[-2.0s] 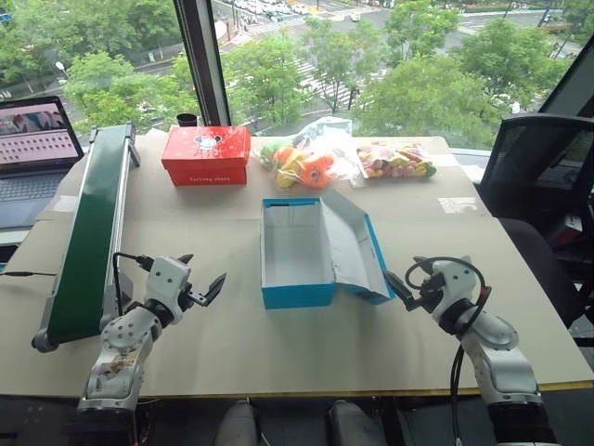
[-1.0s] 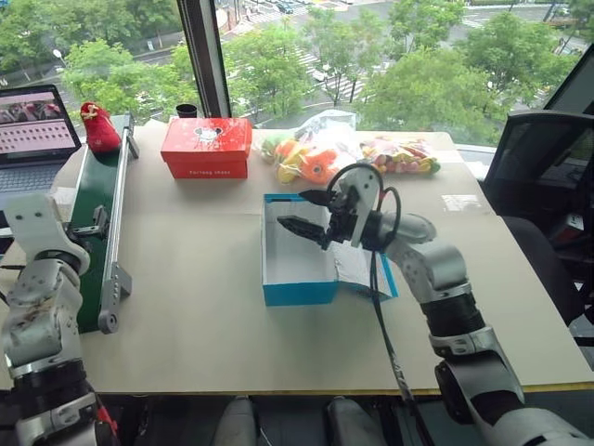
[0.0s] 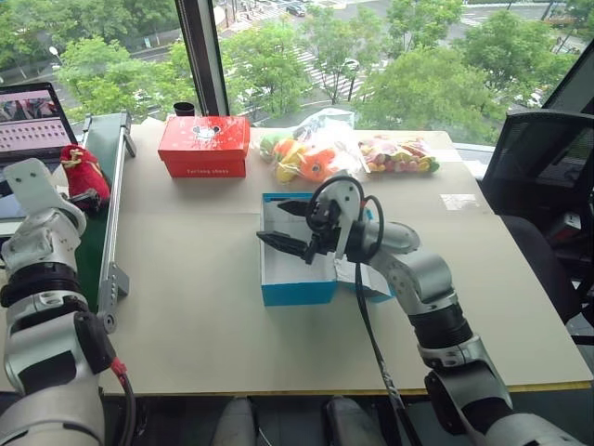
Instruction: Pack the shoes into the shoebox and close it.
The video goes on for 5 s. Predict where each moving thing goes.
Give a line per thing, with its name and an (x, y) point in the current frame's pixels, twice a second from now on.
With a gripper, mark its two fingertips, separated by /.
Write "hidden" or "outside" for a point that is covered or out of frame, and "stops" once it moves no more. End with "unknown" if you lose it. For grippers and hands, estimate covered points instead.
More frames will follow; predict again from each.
red shoe: (85, 177) (83, 201) (89, 200) (234, 140) (307, 154) (317, 152) (327, 150) (329, 163) (322, 198) (314, 234) (312, 245)
left gripper: (35, 184)/(95, 192) (54, 203)/(99, 213) (74, 201)/(113, 212) (219, 146)/(235, 149) (290, 162)/(304, 166) (297, 161)/(312, 167) (304, 161)/(320, 167) (294, 165)/(318, 175) (273, 182)/(299, 200) (251, 199)/(280, 225) (247, 201)/(276, 228)
right gripper: (256, 233)/(277, 204) (271, 225)/(294, 197) (278, 222)/(302, 194) (305, 149)/(323, 143) (323, 132)/(330, 129) (322, 138)/(329, 134) (321, 143)/(328, 140) (319, 161)/(326, 156) (313, 198)/(320, 191) (307, 235)/(314, 226) (297, 224)/(306, 200)

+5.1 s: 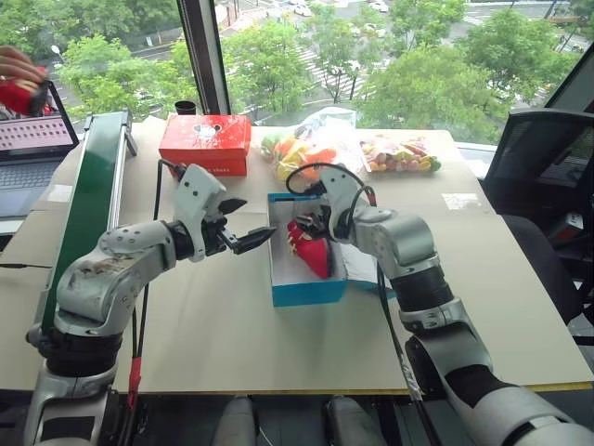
red shoe: (20, 94) (103, 132) (96, 161) (100, 180) (136, 166) (207, 143) (249, 145) (290, 147) (306, 155) (314, 154) (307, 164)
left gripper: (247, 201)/(277, 228) (91, 203)/(153, 210) (46, 215)/(110, 217) (51, 219)/(112, 221) (106, 194)/(150, 195) (192, 167)/(221, 167) (234, 170)/(261, 171) (276, 173)/(300, 176) (291, 180)/(315, 183) (298, 180)/(323, 183) (269, 185)/(307, 204)
right gripper: (294, 219)/(304, 191) (255, 228)/(275, 203) (259, 234)/(280, 210) (273, 235)/(295, 215) (271, 214)/(294, 202) (278, 175)/(299, 174) (297, 164)/(313, 161) (315, 154)/(327, 148) (321, 133)/(330, 130) (331, 133)/(339, 130) (322, 151)/(330, 147)

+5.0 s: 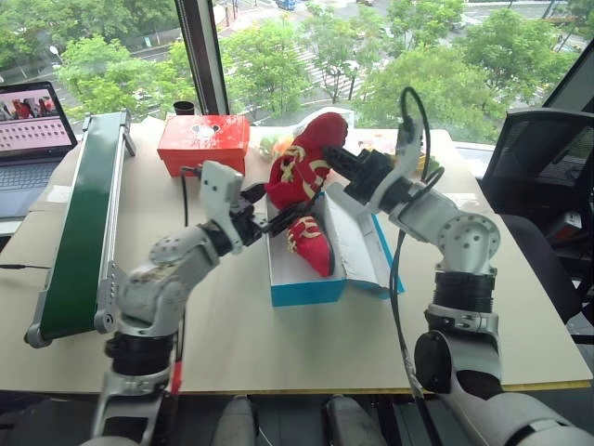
red shoe: (311, 245) (315, 247) (317, 251) (318, 253) (316, 252) (316, 252) (317, 252) (321, 252) (319, 251) (315, 247) (313, 243)
red shoe: (307, 164) (303, 198) (299, 236) (296, 259) (295, 256) (295, 257) (293, 259) (295, 259) (295, 257) (292, 254) (291, 251)
blue shoebox with hinged lid: (329, 247) (332, 247) (333, 249) (333, 250) (332, 250) (332, 250) (333, 250) (336, 251) (336, 250) (332, 246) (335, 236)
left gripper: (269, 185)/(307, 204) (248, 208)/(276, 234) (232, 236)/(255, 269) (224, 253)/(243, 289) (225, 250)/(242, 287) (223, 247)/(240, 284) (215, 236)/(233, 274) (218, 233)/(237, 270) (238, 227)/(251, 265) (249, 223)/(258, 262) (250, 222)/(257, 261)
right gripper: (322, 151)/(330, 147) (311, 191)/(319, 184) (299, 237)/(306, 226) (285, 252)/(297, 235) (274, 204)/(297, 180) (291, 235)/(298, 215) (291, 262)/(297, 238) (293, 256)/(299, 235) (342, 288)/(354, 274) (362, 305)/(379, 298) (370, 265)/(384, 261)

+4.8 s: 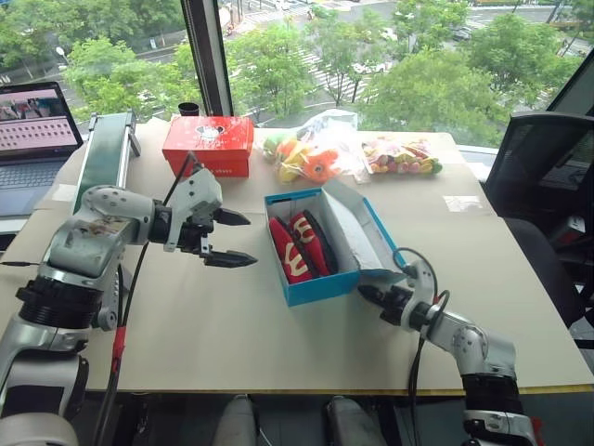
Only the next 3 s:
blue shoebox with hinged lid: (330, 242) (341, 226) (307, 243) stops
left gripper: (251, 222)/(258, 261) (249, 223)/(256, 261) (239, 228)/(248, 266) (232, 241)/(245, 278) (228, 248)/(246, 281) (221, 253)/(245, 279) (214, 258)/(244, 277)
right gripper: (357, 288)/(373, 283) (390, 230)/(400, 228) (348, 232)/(357, 232) (282, 218)/(291, 201) (293, 231)/(309, 215) (338, 256)/(361, 244) (383, 280)/(413, 273)

